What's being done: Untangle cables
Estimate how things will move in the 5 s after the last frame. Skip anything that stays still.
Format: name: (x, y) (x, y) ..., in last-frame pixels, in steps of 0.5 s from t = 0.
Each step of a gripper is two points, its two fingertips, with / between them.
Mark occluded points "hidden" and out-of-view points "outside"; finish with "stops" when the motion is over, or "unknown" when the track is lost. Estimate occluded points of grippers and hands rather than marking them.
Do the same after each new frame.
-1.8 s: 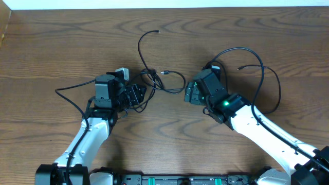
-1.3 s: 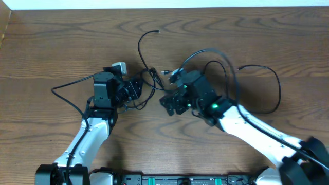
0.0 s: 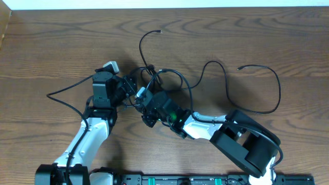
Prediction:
robot's left gripper: (129, 78)/(135, 75) (129, 78)/(136, 75) (119, 78)/(124, 73) (112, 98)/(120, 89) (103, 101)/(113, 93) (112, 102)/(119, 97) (112, 101)/(120, 96) (108, 98)/(116, 93) (108, 97)/(116, 93) (108, 97)/(116, 92) (109, 96)/(113, 94)
robot's right gripper: (137, 108)/(137, 108) (136, 107)/(136, 107) (133, 102)/(133, 102) (130, 111)/(140, 97) (126, 110)/(137, 97) (126, 110)/(136, 97) (126, 110)/(136, 97) (126, 111)/(137, 97) (126, 109)/(136, 96) (131, 102)/(131, 102) (132, 102)/(132, 102)

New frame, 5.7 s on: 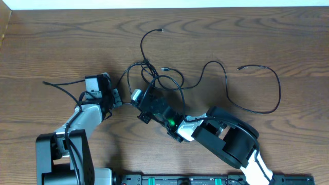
short black cable: (135, 71) (135, 72) (134, 73) (133, 73) (133, 75) (141, 81) (134, 84) (126, 88) (123, 89) stops
long black cable: (204, 86) (204, 86) (203, 86) (205, 82) (212, 75) (230, 68) (234, 72) (238, 76) (233, 86) (222, 96) (216, 102)
robot's left gripper: (110, 98)/(119, 95) (107, 101)/(115, 98) (106, 101)/(110, 101) (107, 101)/(108, 101) (107, 101)/(108, 101) (98, 103)/(99, 103) (77, 113)/(78, 112) (77, 113)/(78, 113) (77, 113)/(78, 112) stops
robot's right gripper: (133, 100)/(133, 100) (133, 100)/(133, 100) (133, 99)/(133, 99) (140, 88)/(140, 88) (182, 35)/(182, 35) (281, 17)/(281, 17) outside (305, 56)/(305, 56) (249, 65)/(249, 65) (216, 79)/(216, 79) (202, 87)/(203, 86)

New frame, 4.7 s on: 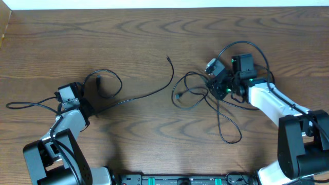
long black cable: (218, 100) (215, 103) (216, 104) (216, 104) (218, 105) (221, 108) (228, 109) (227, 112) (231, 108) (237, 102) (246, 93)
robot's right gripper: (207, 84)/(207, 84) (198, 90)/(207, 81) (194, 86)/(205, 75) (188, 93)/(193, 85) (192, 105)/(198, 100) (195, 111)/(200, 106) (203, 113)/(210, 111) (204, 116)/(207, 115) (201, 115)/(201, 115) (222, 94)/(222, 94) (253, 83)/(253, 83)

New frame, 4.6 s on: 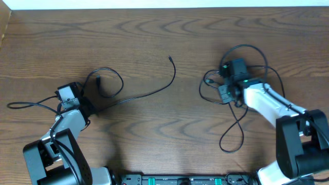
long black cable: (239, 101) (248, 91) (269, 85) (295, 84) (302, 83) (305, 81) (308, 79) (306, 77) (304, 76) (306, 75) (309, 73)
robot's right gripper: (228, 92)/(228, 92) (259, 81)/(259, 81) (292, 81)/(292, 81) (326, 89)/(326, 89) outside outside (302, 69)/(318, 84) (285, 84)/(306, 97) (282, 90)/(304, 104) (289, 84)/(310, 98) (299, 81)/(319, 95)

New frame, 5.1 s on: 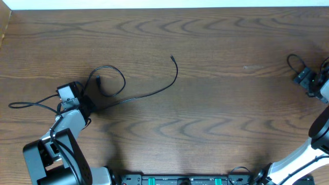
short black cable: (126, 85) (126, 85) (126, 85) (127, 85) (136, 82) (154, 81) (172, 86) (176, 87) stops
long black cable: (309, 72) (313, 74) (317, 75) stops
robot's left gripper: (83, 107)/(83, 106) (83, 106)/(83, 106) (83, 106)/(83, 106) (83, 106)/(83, 106) (94, 100)/(95, 99) (114, 95)/(114, 95) (132, 94)/(132, 94) (133, 95)/(134, 95) stops
robot's right gripper: (302, 80)/(322, 95) (325, 85)/outside outside (302, 77)/(317, 92) (249, 69)/(267, 74) (198, 83)/(213, 73) (178, 99)/(183, 78) (171, 109)/(172, 87) (175, 117)/(173, 95) (176, 112)/(174, 90) (172, 112)/(170, 90)

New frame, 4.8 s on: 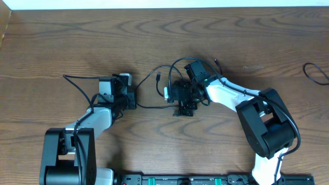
short black cable: (176, 87) (177, 87) (178, 88) (181, 86) (196, 79) (232, 71) (277, 69) (317, 81) (318, 81) (319, 75) (320, 69)
robot's left gripper: (133, 94)/(135, 95) (132, 94)/(136, 95) (133, 94)/(136, 95) (130, 93)/(143, 94) (127, 91)/(147, 93) stops
robot's right gripper: (174, 114)/(172, 93) (172, 109)/(171, 93) (173, 108)/(173, 101) (173, 103)/(173, 103) (183, 90)/(183, 90) (218, 73)/(218, 73) (270, 67)/(272, 67) (315, 79)/(319, 80) (308, 70)/(328, 79) (274, 54)/(299, 57) (222, 71)/(242, 66)

